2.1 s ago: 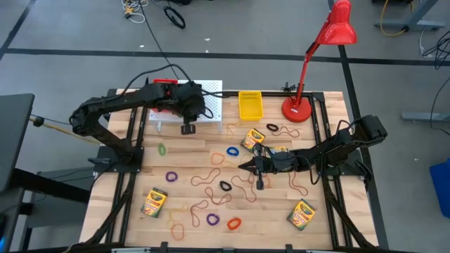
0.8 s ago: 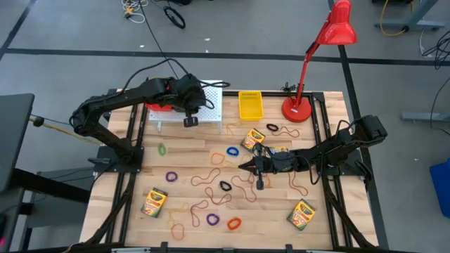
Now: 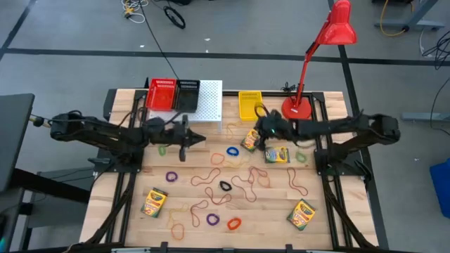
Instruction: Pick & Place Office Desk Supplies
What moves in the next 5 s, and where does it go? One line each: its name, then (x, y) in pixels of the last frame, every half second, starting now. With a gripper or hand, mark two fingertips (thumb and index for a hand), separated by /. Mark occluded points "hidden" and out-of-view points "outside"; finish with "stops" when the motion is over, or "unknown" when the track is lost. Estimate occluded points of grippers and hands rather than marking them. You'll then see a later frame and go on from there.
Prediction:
yellow plastic basket: (250, 105) (250, 105) (250, 105) (242, 101) (226, 93) (216, 95) (214, 96) (214, 99) (213, 101) stops
robot's left gripper: (205, 137)/(205, 138) (194, 135)/(194, 136) stops
robot's right gripper: (254, 127)/(255, 126) (252, 121)/(253, 116) (254, 120)/(254, 115) (251, 118)/(251, 118) (228, 108)/(229, 108) (217, 110)/(217, 109) (216, 112)/(216, 111) (215, 113)/(215, 111) (211, 112)/(211, 110) (209, 114)/(209, 109) (227, 101)/(228, 100)

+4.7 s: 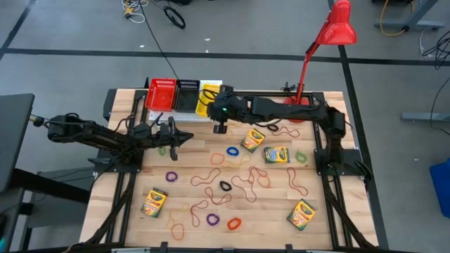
long red rubber band: (206, 177) (206, 177) (206, 177) (206, 177) (206, 177) (206, 177) (206, 177) (206, 177) (195, 168) (181, 157) (167, 146)
robot's left gripper: (194, 135)/(194, 135) (194, 135)/(194, 135) (194, 135)/(194, 135) (194, 135)/(194, 135) (194, 135)/(194, 135) (194, 135)/(194, 136) (202, 163)/(202, 165) (201, 176)/(202, 182) (202, 177)/(203, 183) (192, 170)/(192, 170) (173, 124)/(173, 124)
robot's right gripper: (211, 109)/(212, 102) (230, 103)/(230, 102) (227, 97)/(227, 97) (226, 92)/(226, 92) (231, 116)/(231, 116) (246, 153)/(246, 153) (250, 160)/(250, 160) (250, 161)/(250, 161) (251, 166)/(251, 165) stops

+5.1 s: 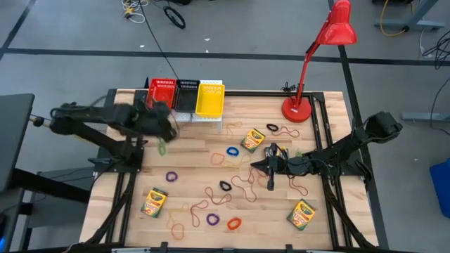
long red rubber band: (164, 143) hidden (163, 97) hidden (162, 97) (162, 98) hidden (162, 98) stops
robot's left gripper: (168, 114)/(168, 114) (159, 89)/(159, 90) (158, 90)/(162, 93) (163, 92)/(166, 95) (149, 80)/(156, 85) (144, 73)/(153, 80) (168, 102)/(171, 106) (204, 159)/(204, 159) (193, 167)/(194, 170) (182, 171)/(185, 179) (169, 175)/(172, 183)

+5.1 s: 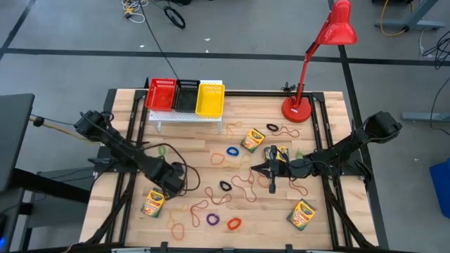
yellow crayon box: (277, 155) (277, 155) (277, 155) (277, 155) (277, 155) (277, 155) (277, 155) (277, 155) (276, 155) (275, 155) (266, 151)
robot's left gripper: (168, 176)/(170, 184) (169, 177)/(170, 179) (186, 146)/(187, 148) (186, 97)/(187, 98) (184, 95)/(187, 99) (188, 105)/(190, 110) (203, 137)/(203, 139) (204, 150)/(203, 152) (205, 153)/(205, 154) (205, 152)/(205, 154) (203, 143)/(203, 144)
robot's right gripper: (251, 168)/(251, 168) (251, 168)/(251, 168) (251, 168)/(251, 168) (251, 168)/(251, 167) (251, 168)/(251, 167) (251, 170)/(251, 170) (255, 160)/(255, 160) (287, 155)/(291, 154) (284, 152)/(288, 151) (282, 154)/(283, 153) (274, 144)/(274, 144)

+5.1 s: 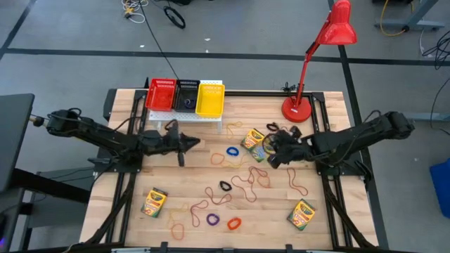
yellow crayon box: (264, 150) (240, 129) (219, 77) (212, 86) stops
robot's left gripper: (200, 140)/(200, 141) (195, 149)/(195, 150) (195, 145)/(195, 146) (195, 145)/(195, 146) (195, 145)/(195, 146) (195, 145)/(195, 146) (195, 145)/(195, 146) (195, 146)/(195, 146) (195, 147)/(195, 148) (204, 132)/(204, 132) (200, 88)/(202, 92)
robot's right gripper: (269, 143)/(269, 142) (244, 123)/(244, 123) (222, 75)/(222, 75) (214, 83)/(214, 82) (210, 88)/(210, 87) (211, 86)/(211, 85) (210, 87)/(210, 86) (210, 87)/(209, 83) (216, 84)/(217, 80) (239, 114)/(239, 114) (248, 142)/(248, 142)

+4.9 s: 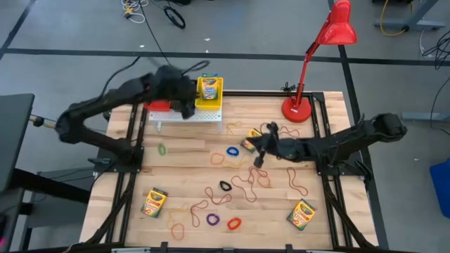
human hand: outside (181, 240)/(176, 231) (184, 235)/(179, 228) (183, 235)/(177, 227) (182, 235)/(177, 227) (182, 234)/(177, 227) (180, 236)/(176, 229) (181, 241)/(177, 233) (186, 249)/(180, 242) outside outside
robot's left gripper: (199, 93)/(200, 96) (209, 72)/(211, 80) (209, 75)/(209, 82) (207, 76)/(208, 80) (207, 75)/(207, 80) (207, 76)/(207, 81) (207, 78)/(207, 80) (207, 78)/(207, 78) (209, 75)/(209, 75) (209, 75)/(209, 75) (206, 76)/(206, 76)
robot's right gripper: (246, 139)/(247, 139) (249, 152)/(249, 151) (249, 157)/(249, 157) stops

